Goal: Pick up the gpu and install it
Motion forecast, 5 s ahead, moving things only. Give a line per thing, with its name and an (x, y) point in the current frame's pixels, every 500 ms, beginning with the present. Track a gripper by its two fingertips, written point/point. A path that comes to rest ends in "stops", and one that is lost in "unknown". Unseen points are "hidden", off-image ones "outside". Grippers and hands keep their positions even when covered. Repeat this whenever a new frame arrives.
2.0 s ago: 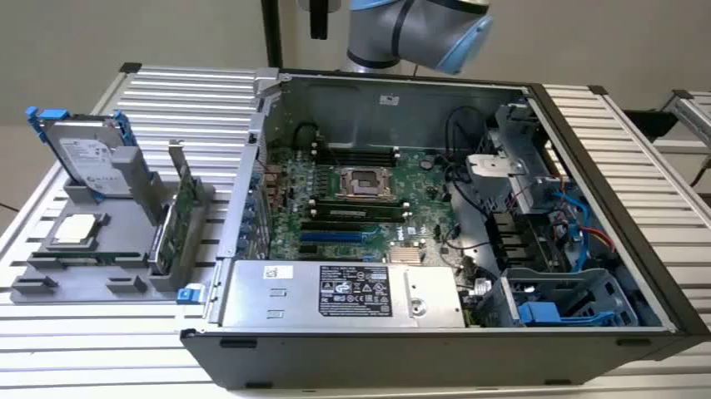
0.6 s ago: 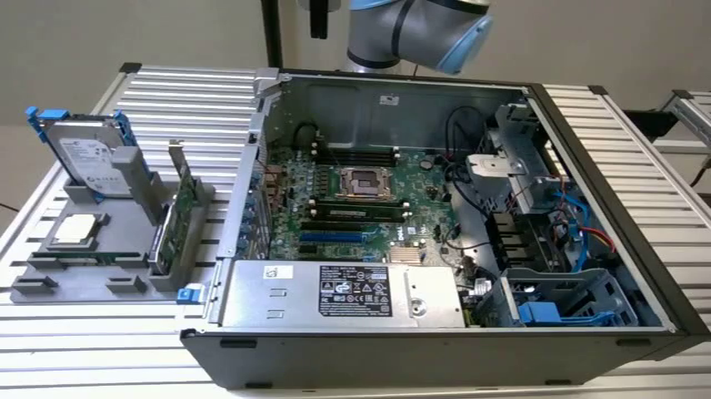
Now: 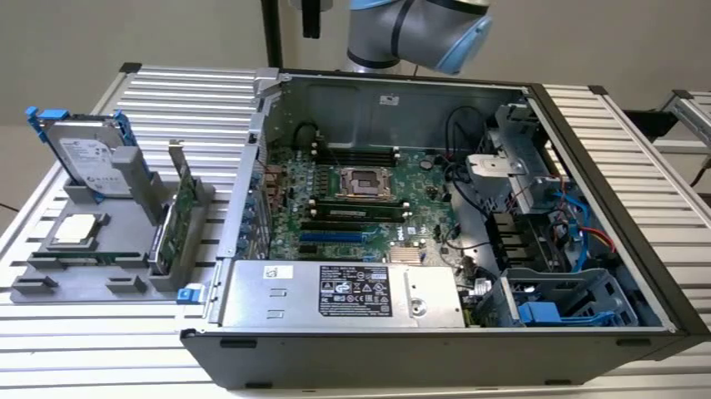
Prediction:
robot gripper: (311, 37)/(311, 37) (305, 37)/(305, 37) (298, 37)/(298, 37) (290, 37)/(290, 37) (280, 37)/(280, 37) (269, 38)/(269, 38) (257, 38)/(257, 38) (245, 39)/(245, 39) (232, 42)/(232, 42) (218, 43)/(218, 43) (204, 43)/(204, 43)

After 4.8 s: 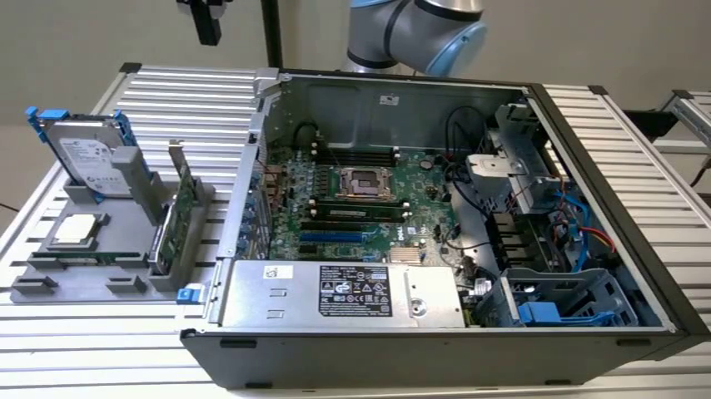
robot gripper: (210, 43)/(210, 43) (195, 44)/(195, 44) (181, 44)/(181, 44) (169, 44)/(169, 44) (157, 44)/(157, 44) (149, 43)/(149, 43) (143, 43)/(143, 43) (139, 43)/(139, 43) (136, 43)/(136, 43) (133, 43)/(133, 43) (128, 43)/(128, 43)

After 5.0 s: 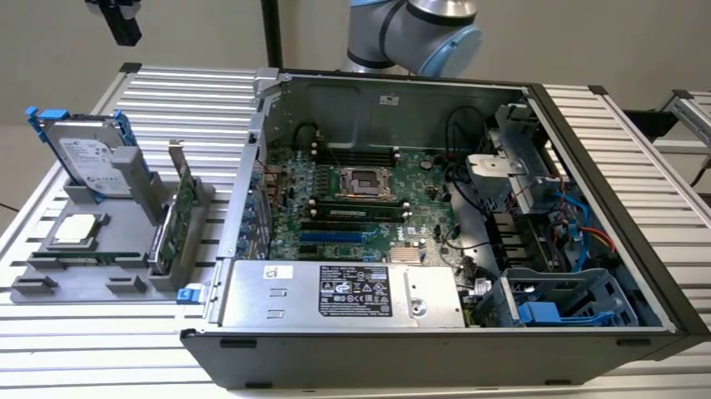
robot gripper: (128, 43)/(128, 43) (124, 49)/(124, 49) (122, 56)/(122, 56) (124, 64)/(124, 64) (124, 71)/(124, 71) (120, 74)/(120, 74) (118, 77)/(118, 77) (119, 79)/(119, 79) stops

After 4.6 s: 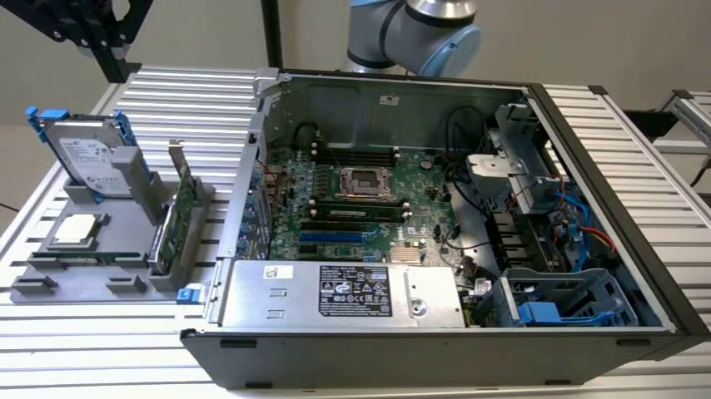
robot gripper: (119, 80)/(119, 80) (116, 81)/(123, 82) (112, 83)/(128, 83) (109, 84)/(132, 85) (107, 87)/(136, 88) (108, 92)/(137, 94) (110, 98)/(138, 99) (111, 104)/(139, 105) (112, 109)/(139, 110) (113, 113)/(140, 115) (115, 117)/(141, 119)

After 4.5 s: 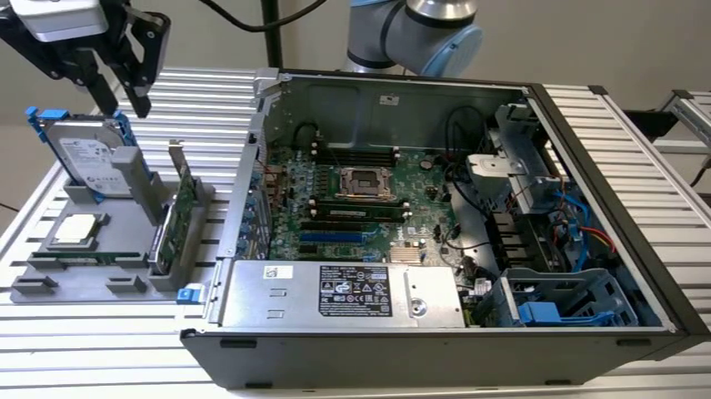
robot gripper: (113, 113)/(140, 115) (115, 117)/(141, 119) (116, 121)/(142, 123) (117, 125)/(143, 127) (118, 129)/(144, 131) (120, 132)/(145, 134) (121, 135)/(146, 137) (122, 137)/(146, 139) (123, 139)/(147, 142) stops

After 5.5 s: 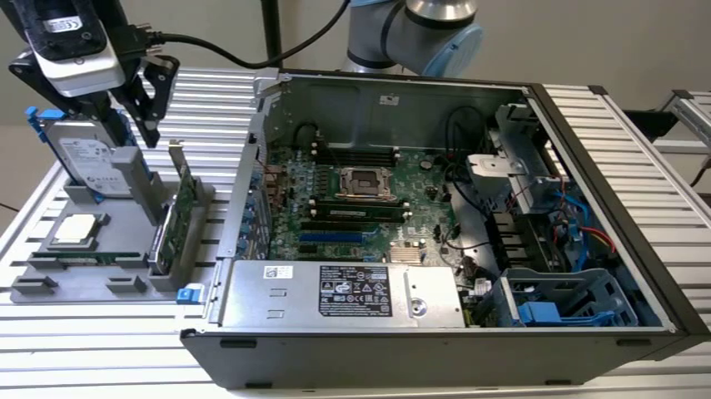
robot gripper: (124, 144)/(149, 145) (124, 145)/(149, 146) (124, 145)/(149, 146) (126, 147)/(150, 149) (127, 151)/(152, 153) (129, 155)/(154, 157) (131, 158)/(156, 161) (133, 162)/(157, 164) (135, 166)/(159, 168) (137, 170)/(160, 172) (140, 173)/(162, 176)

